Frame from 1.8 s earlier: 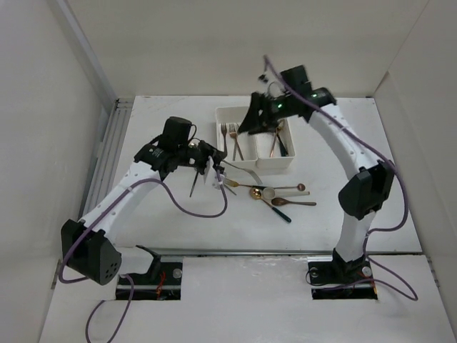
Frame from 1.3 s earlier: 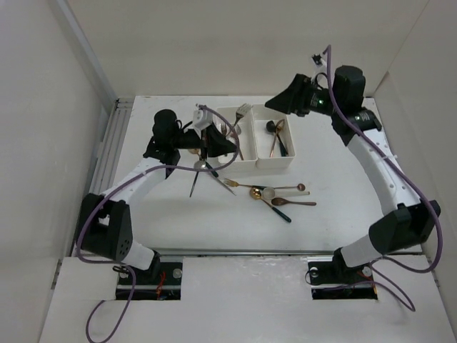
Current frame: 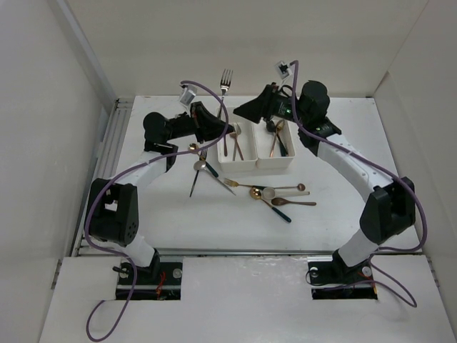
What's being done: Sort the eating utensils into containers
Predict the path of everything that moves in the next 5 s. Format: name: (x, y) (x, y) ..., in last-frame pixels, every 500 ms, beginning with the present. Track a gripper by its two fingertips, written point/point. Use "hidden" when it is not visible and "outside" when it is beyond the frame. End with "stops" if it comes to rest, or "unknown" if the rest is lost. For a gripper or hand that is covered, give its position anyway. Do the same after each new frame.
silver fork: (223, 96) (227, 101) (239, 83) (243, 123) (246, 140) stops
gold spoon with green handle: (270, 205) (270, 205) (270, 205) (270, 205) (270, 205) (270, 205) (270, 205) (266, 206) (256, 211) (256, 127) (261, 132)
robot's left gripper: (233, 127)/(234, 128) (234, 131)/(234, 132) (221, 109)/(232, 127) (158, 124)/(184, 140) (162, 136)/(188, 144) (148, 145)/(173, 140) (143, 155)/(164, 146) (131, 149)/(152, 140) (134, 148)/(154, 140) (152, 154)/(167, 149) (156, 165)/(170, 163)
robot's right gripper: (233, 110)/(239, 107) (212, 110)/(214, 108) (224, 89)/(224, 89) (241, 121)/(241, 121) (232, 125)/(249, 125) (244, 187)/(254, 182) (268, 212)/(287, 209) (266, 211)/(272, 209) (258, 215)/(258, 215) (244, 132)/(245, 131) (265, 137)/(275, 136)

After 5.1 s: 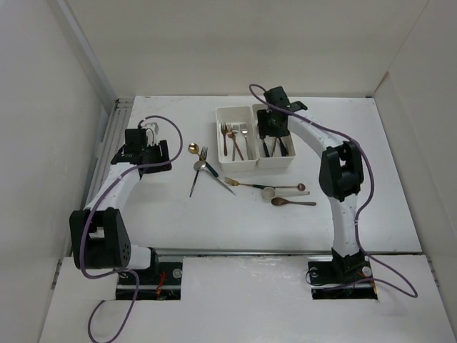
off-white spoon: (285, 193) (285, 193) (285, 193) (285, 194) (285, 195) (284, 194) (281, 189) (283, 114) (269, 144) hidden (268, 145)
brown wooden spoon: (293, 202) (293, 202) (293, 202) (294, 203) (294, 203) (294, 203) (291, 218) stops
robot's left gripper: (156, 167)/(170, 165) (156, 165)/(171, 164) (155, 164)/(171, 163) (154, 161)/(169, 160) (156, 161)/(172, 159) (158, 159)/(173, 158) (158, 161)/(174, 160) (172, 163)/(187, 165) (185, 165)/(201, 168) (161, 164)/(178, 163) (158, 158)/(175, 156)
robot's right gripper: (263, 137)/(277, 136) (267, 169)/(280, 158) (281, 196)/(290, 185) (275, 194)/(280, 188) (280, 191)/(286, 184) (279, 196)/(284, 190) (275, 187)/(276, 187) (281, 102)/(281, 101) (266, 131)/(281, 129) (232, 155)/(247, 148) (277, 214)/(296, 213)

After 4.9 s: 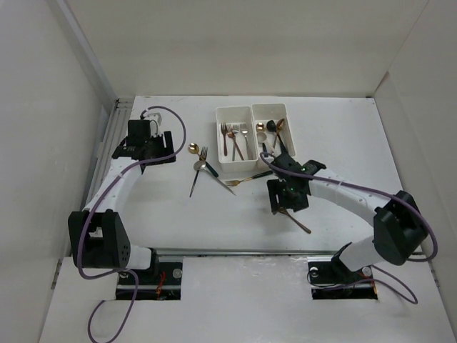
brown wooden spoon: (291, 218) (287, 220) (277, 205) (269, 112) (270, 132) (271, 143) stops
silver spoon: (215, 178) (215, 178) (215, 178) (215, 178) (215, 178) (215, 178) (215, 178) (209, 181) (199, 172) (258, 114) (270, 127)
robot's left gripper: (158, 158)/(175, 157) (158, 157)/(175, 155) (156, 156)/(173, 154) (154, 156)/(171, 154) (150, 155)/(168, 153) (151, 158)/(169, 156) (151, 158)/(169, 155) (150, 158)/(168, 155) (150, 158)/(168, 155) (163, 160)/(180, 160) (186, 172)/(203, 175)
robot's right gripper: (275, 212)/(293, 210) (280, 218)/(290, 217) (274, 219)/(274, 219) (263, 101)/(263, 101) (267, 137)/(280, 136) (211, 154)/(217, 150) (214, 184)/(224, 176) (212, 187)/(214, 185) (207, 185)/(207, 185) (253, 109)/(253, 109) (265, 137)/(271, 136)

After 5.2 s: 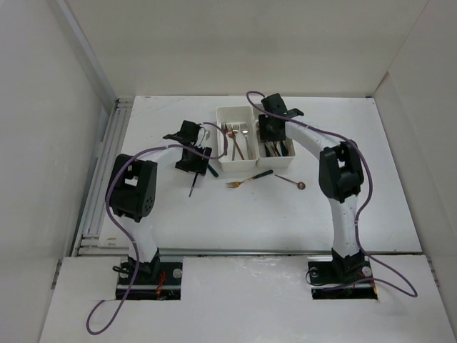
black fork: (199, 171) (181, 171) hidden hidden (237, 135) (236, 144) stops
small copper spoon: (290, 182) (290, 182) (290, 182) (290, 182) (290, 182) (290, 182) (290, 182) (290, 182) (292, 182) (298, 178) (305, 126)
gold spoon with green handle: (204, 160) (195, 160) stops
robot's left gripper: (189, 170)/(204, 174) (189, 170)/(191, 171) (162, 147)/(164, 149) (198, 116)/(200, 117) (236, 135)/(242, 134) (222, 118)/(234, 117) (198, 120)/(210, 118) (192, 121)/(204, 119) (187, 119)/(199, 116) (186, 118)/(198, 117) (191, 121)/(203, 121)
robot's right gripper: (265, 141)/(275, 139) (269, 125)/(281, 124) (269, 122)/(280, 122) (268, 122)/(279, 122) (270, 127)/(283, 128) (281, 162)/(301, 160) (298, 170)/(306, 187) (295, 174)/(297, 190) (297, 184)/(297, 184) (307, 182)/(307, 182) (310, 118)/(310, 118)

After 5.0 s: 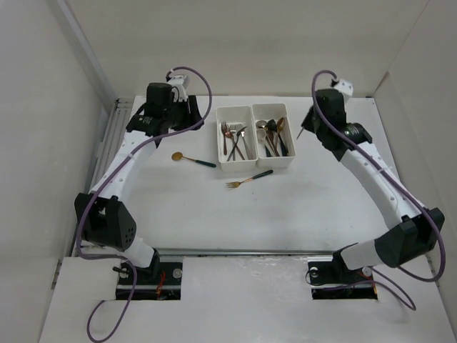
small copper spoon: (305, 124) (263, 137) (264, 142) hidden hidden (264, 142) stops
gold spoon with green handle: (193, 160) (193, 160) (193, 160) (193, 160) (193, 160) (191, 150) (198, 128) (270, 108) (260, 138) stops
robot's left gripper: (191, 121)/(203, 122) (178, 133)/(192, 133) (174, 141)/(189, 139) (197, 164)/(217, 157) (191, 163)/(208, 156) (191, 162)/(194, 161) (190, 121)/(193, 121) (274, 115)/(277, 115) (261, 120)/(277, 120) (164, 75)/(183, 69) (147, 108)/(165, 100)
robot's right gripper: (310, 118)/(310, 118) (262, 135)/(273, 131) (245, 127)/(267, 116) (246, 143)/(268, 137) (254, 142)/(278, 138) (263, 137)/(287, 135) (286, 127)/(310, 130) (292, 135)/(313, 141) (284, 139)/(307, 137) (238, 199)/(249, 179) (239, 203)/(248, 184)

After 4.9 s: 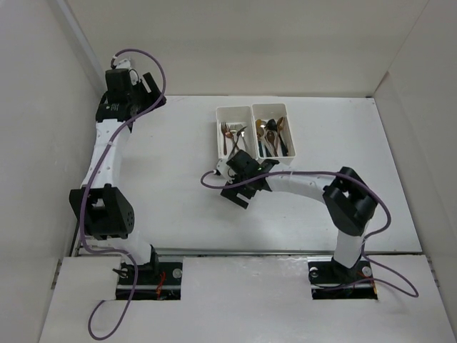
gold fork with green handle: hidden hidden hidden (243, 197) (229, 189) (229, 188) (230, 188) (231, 191) (226, 182) (239, 129) (237, 141)
robot's left gripper: (147, 105)/(165, 98) (150, 113)/(167, 105) (150, 116)/(167, 108) (151, 118)/(167, 110) (151, 123)/(167, 114) (151, 122)/(168, 113) (152, 122)/(169, 113) (152, 122)/(168, 113) (150, 122)/(166, 113) (149, 123)/(166, 115) (150, 126)/(166, 117)
robot's right gripper: (240, 203)/(249, 183) (231, 200)/(240, 181) (226, 193)/(229, 186) (220, 189)/(220, 188) (199, 183)/(207, 180) (214, 190)/(229, 180) (228, 196)/(242, 186) (233, 192)/(233, 192) (215, 180)/(215, 180) (238, 134)/(238, 134) (230, 151)/(231, 152)

